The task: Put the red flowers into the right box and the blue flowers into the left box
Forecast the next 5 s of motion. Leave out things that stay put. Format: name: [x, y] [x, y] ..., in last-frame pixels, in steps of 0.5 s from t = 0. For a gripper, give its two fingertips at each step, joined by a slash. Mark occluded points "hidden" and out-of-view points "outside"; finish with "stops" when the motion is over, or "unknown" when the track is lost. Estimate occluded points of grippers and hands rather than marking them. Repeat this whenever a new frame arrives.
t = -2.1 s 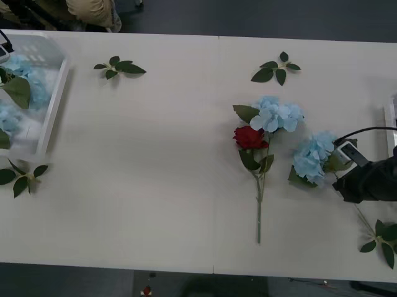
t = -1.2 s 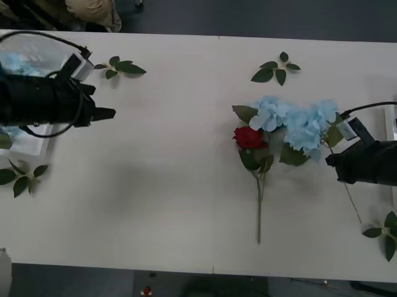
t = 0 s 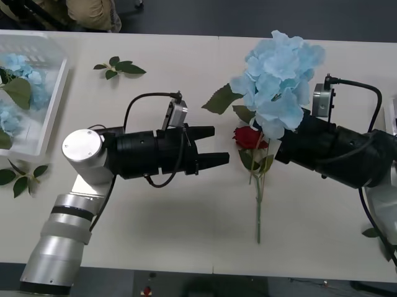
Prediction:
blue hydrangea flower: [272, 92] [239, 83] [239, 84] [245, 90] [169, 63] [67, 53] [16, 65] [6, 102] [17, 120] stops
blue hydrangea flower: [270, 124] [270, 124] [270, 124] [270, 124] [270, 124] [270, 124] [270, 124] [270, 124] [269, 123] [264, 119] [260, 110]
red rose: [254, 162] [254, 162] [254, 162] [254, 162] [254, 162] [254, 162] [254, 162] [254, 162] [254, 160] [254, 153] [250, 159]
robot's left gripper: [228, 155]/[215, 131] [249, 155]/[237, 135] [248, 143]/[247, 141] [248, 142]/[247, 142] [208, 126]/[208, 126] [63, 108]/[63, 108] outside outside outside outside [42, 103]/[33, 82]
robot's right gripper: [255, 118]/[255, 118] [224, 111]/[225, 111] [222, 114]/[222, 114] [222, 115]/[225, 112] [233, 122]/[246, 103] [269, 149]/[277, 140] [281, 134]/[297, 135] [264, 143]/[285, 145] [254, 134]/[274, 140] [247, 125]/[266, 130] [254, 127]/[254, 127]

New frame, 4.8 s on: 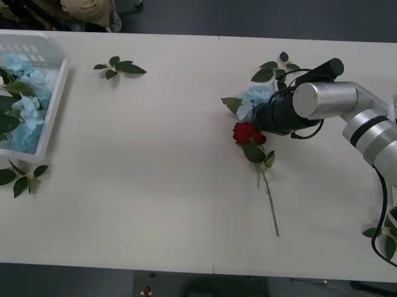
blue hydrangea flower: [259, 113] [261, 105] [283, 83] [269, 77] [226, 80] [196, 80] [182, 86] [178, 87] [131, 75] [25, 56] [3, 59]
red rose: [256, 157] [242, 162] stops
robot's left gripper: outside [94, 120]/[84, 100] [155, 138]/[144, 119] [179, 161]/[168, 144] [180, 161]/[169, 142] [215, 154]/[200, 136] [211, 147]/[207, 143] [209, 145]/[209, 145] [165, 139]/[165, 139] [4, 115]/[4, 114] outside
robot's right gripper: [253, 124]/[259, 126] [260, 116]/[260, 117] [284, 95]/[284, 95] [272, 88]/[272, 88] [217, 95]/[217, 95] [188, 96]/[188, 95] [174, 101]/[174, 101] [174, 102]/[175, 99] [181, 98]/[185, 80] [208, 116]/[208, 97] [212, 130]/[224, 123]

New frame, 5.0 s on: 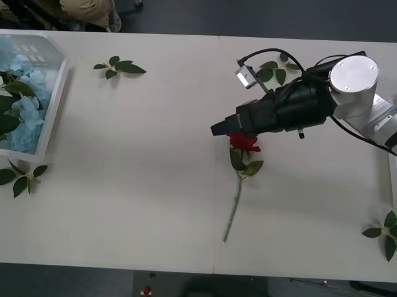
blue hydrangea flower: [3, 59] hidden [6, 75] stops
red rose: [243, 163] [243, 163] [243, 163] [243, 163] [237, 161] [236, 157] [265, 143] [323, 128] [338, 151] [334, 163] [334, 163]
robot's left gripper: outside outside outside outside [70, 83]/[48, 62] [150, 139]/[133, 113] [179, 172]/[168, 136] [184, 191]/[173, 157] [193, 184]/[180, 151] stops
robot's right gripper: [212, 130]/[224, 123] [229, 156]/[248, 142] [243, 177]/[267, 168] [233, 177]/[258, 172] [226, 169]/[243, 167] [235, 167]/[236, 167] [258, 140]/[258, 140] [347, 110]/[347, 110] [342, 117]/[362, 121] [324, 125]/[344, 139] [291, 141]/[308, 164]

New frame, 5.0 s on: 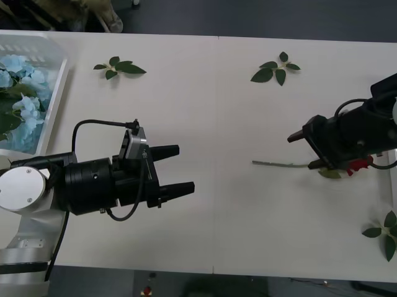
red rose: [334, 163] [334, 163] [334, 163] [334, 163] [334, 164] [336, 169] [338, 160] [365, 147] [392, 135] hidden hidden
robot's left gripper: [193, 184]/[180, 151] [193, 184]/[180, 151] [193, 184]/[180, 151] [187, 189]/[175, 159] [144, 172]/[134, 142] [128, 170]/[118, 140] [122, 159]/[115, 130] [115, 158]/[110, 128] [113, 153]/[107, 124] stops
robot's right gripper: [291, 141]/[308, 164] [279, 146]/[287, 172] [297, 145]/[303, 171] [320, 156]/[326, 181] [333, 159]/[336, 173] [334, 167]/[334, 167] [331, 148]/[331, 148] [359, 115]/[359, 116] outside outside outside

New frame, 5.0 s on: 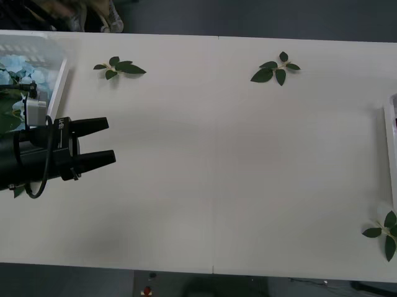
robot's right gripper: outside outside outside [357, 152]/[372, 127] [309, 177]/[310, 144] [267, 174]/[272, 144] [250, 168]/[256, 140] [247, 170]/[253, 142] [240, 172]/[247, 145] [240, 174]/[246, 147] [239, 177]/[247, 144]

